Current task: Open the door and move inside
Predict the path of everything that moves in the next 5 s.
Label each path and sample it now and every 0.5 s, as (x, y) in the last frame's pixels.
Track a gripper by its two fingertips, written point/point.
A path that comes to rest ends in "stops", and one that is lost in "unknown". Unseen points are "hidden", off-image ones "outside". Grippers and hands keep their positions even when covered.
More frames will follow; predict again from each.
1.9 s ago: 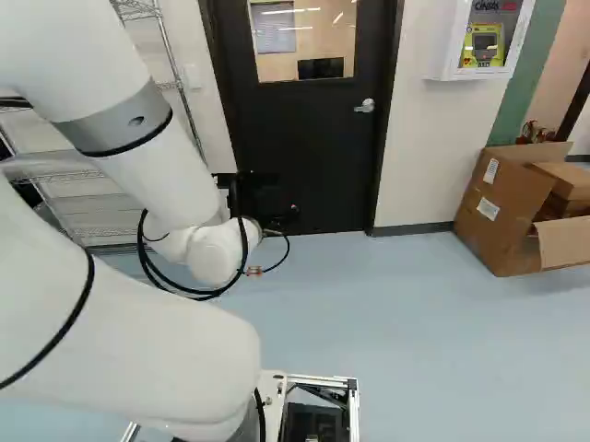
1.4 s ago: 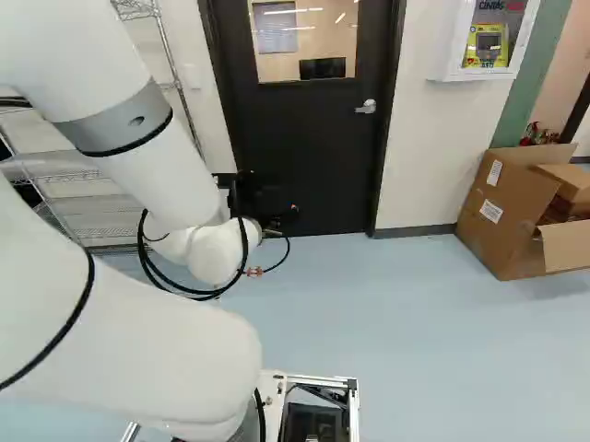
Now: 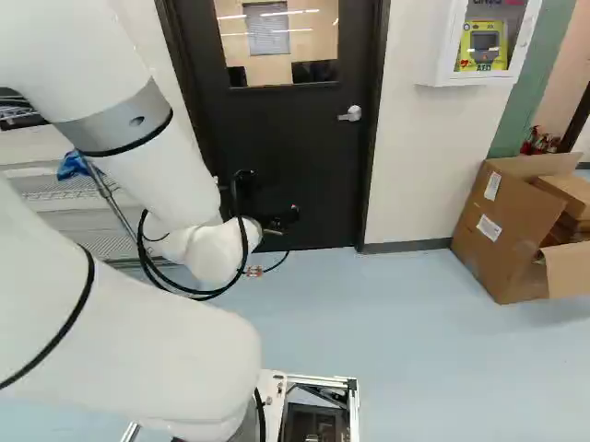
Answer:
black door with window: (284, 118) (272, 122) (262, 126) (253, 130) (243, 134) (233, 139) (228, 141) (224, 143) stops
black robot gripper: (292, 206)/(298, 209) (292, 206)/(298, 209) (292, 206)/(298, 209) (292, 206)/(298, 209) (292, 206)/(298, 209) (292, 206)/(298, 209) (293, 205)/(298, 208) (293, 204)/(299, 207) (297, 193)/(302, 196) (299, 180)/(304, 183) (300, 168)/(306, 170)

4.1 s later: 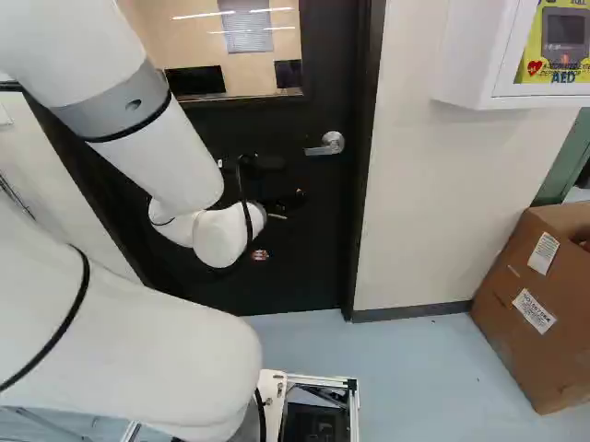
black robot gripper: (298, 191)/(303, 193) (299, 178)/(305, 181) (301, 165)/(306, 168) (303, 151)/(308, 154) (306, 141)/(312, 144) (308, 139)/(314, 141) (311, 136)/(316, 139) (311, 147)/(317, 149) (311, 157)/(317, 160) (312, 166)/(317, 169) (312, 170)/(317, 173)

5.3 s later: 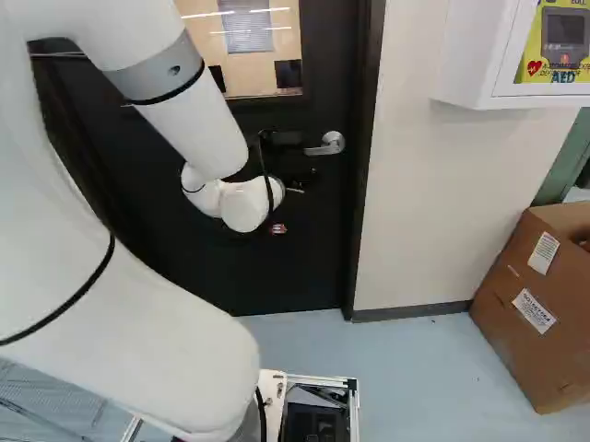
black robot gripper: (312, 169)/(317, 172) (313, 159)/(318, 162) (313, 148)/(318, 151) (313, 141)/(319, 144) (317, 139)/(323, 141) (320, 140)/(326, 143) (322, 148)/(327, 151) (322, 159)/(327, 162) (324, 169)/(328, 172) (328, 171)/(332, 173) (332, 173)/(337, 175)

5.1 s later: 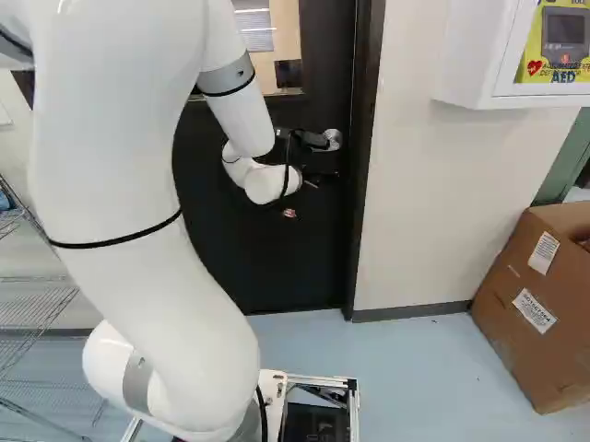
black door with window: (222, 142) (221, 141) (220, 140) (219, 139) (218, 138) (217, 138) (216, 137) (215, 136) (215, 136) (210, 134) (206, 132)
black robot gripper: (334, 173)/(338, 176) (336, 170)/(341, 173) (336, 166)/(340, 168) (334, 163)/(338, 166) (330, 160)/(335, 163) (324, 159)/(329, 162) (318, 158)/(323, 161) (313, 157)/(317, 160) (296, 156)/(301, 158) (288, 154)/(293, 156) (282, 152)/(286, 155)

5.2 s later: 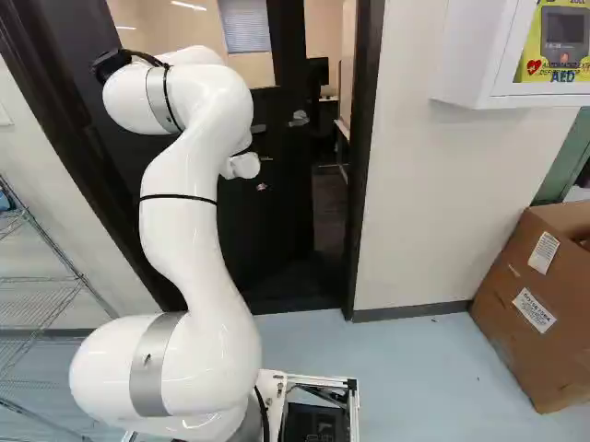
black door with window: (205, 132) (202, 130) (201, 130) (202, 130) (202, 130) (202, 130) (202, 130) (204, 130) (208, 132) (218, 133) (232, 135)
black robot gripper: (279, 151)/(284, 154) (280, 153)/(285, 155) (283, 155)/(287, 158) (286, 159)/(291, 162) (290, 164)/(295, 167) (294, 170)/(298, 173) (296, 175)/(301, 177) stops

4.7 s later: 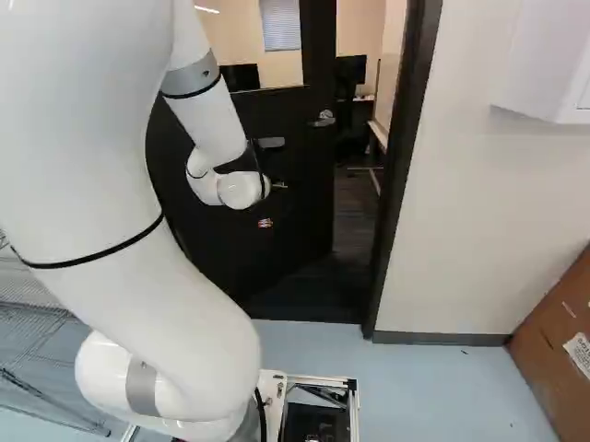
black door with window: (224, 134) (237, 135) (234, 139) (230, 143) (230, 145) (230, 146) (230, 146) (224, 145) (215, 142) (207, 139) (198, 135)
black robot gripper: (297, 177)/(301, 180) (297, 177)/(301, 180) (297, 177)/(301, 180) (297, 177)/(301, 180) (297, 177)/(301, 180) (297, 178)/(301, 180) (300, 181)/(304, 184) (299, 181)/(303, 184) (291, 176)/(296, 179) (284, 172)/(288, 174) (276, 168)/(280, 170)

